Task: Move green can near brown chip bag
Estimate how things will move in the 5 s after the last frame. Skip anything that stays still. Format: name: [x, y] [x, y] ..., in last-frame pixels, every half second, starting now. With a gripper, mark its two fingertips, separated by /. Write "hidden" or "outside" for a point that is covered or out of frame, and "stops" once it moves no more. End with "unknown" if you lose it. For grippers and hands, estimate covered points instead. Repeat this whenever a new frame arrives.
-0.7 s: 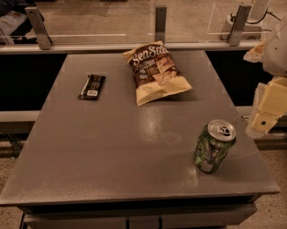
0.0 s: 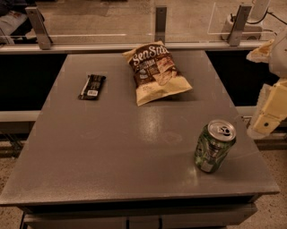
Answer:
green soda can: [214, 146] [214, 146] [214, 146] [214, 146] [214, 146] [214, 146] [214, 146] [214, 146] [214, 144] [214, 140] [214, 114]
robot gripper: [248, 57]/[252, 134] [258, 67]/[260, 142] [255, 74]/[260, 149] [246, 79]/[256, 154] [240, 84]/[252, 162] [236, 89]/[246, 169] [229, 98]/[237, 175] [221, 108]/[227, 176] [216, 115]/[218, 162] [212, 116]/[213, 150] [213, 89]/[210, 124]

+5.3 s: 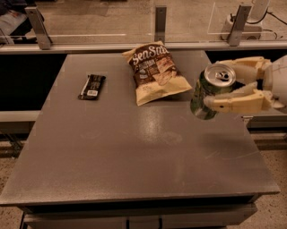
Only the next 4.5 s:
green soda can: [213, 91] [201, 67] [201, 72] [205, 87] [204, 92] [202, 91] stops
robot gripper: [213, 67]/[207, 102] [206, 41]/[192, 74] [206, 47]/[192, 78] [209, 67]/[196, 89] [210, 74]/[196, 92] [209, 75]/[194, 90] [209, 76]/[193, 90] [211, 74]/[189, 98] [225, 70]/[191, 105] [245, 61]/[212, 101]

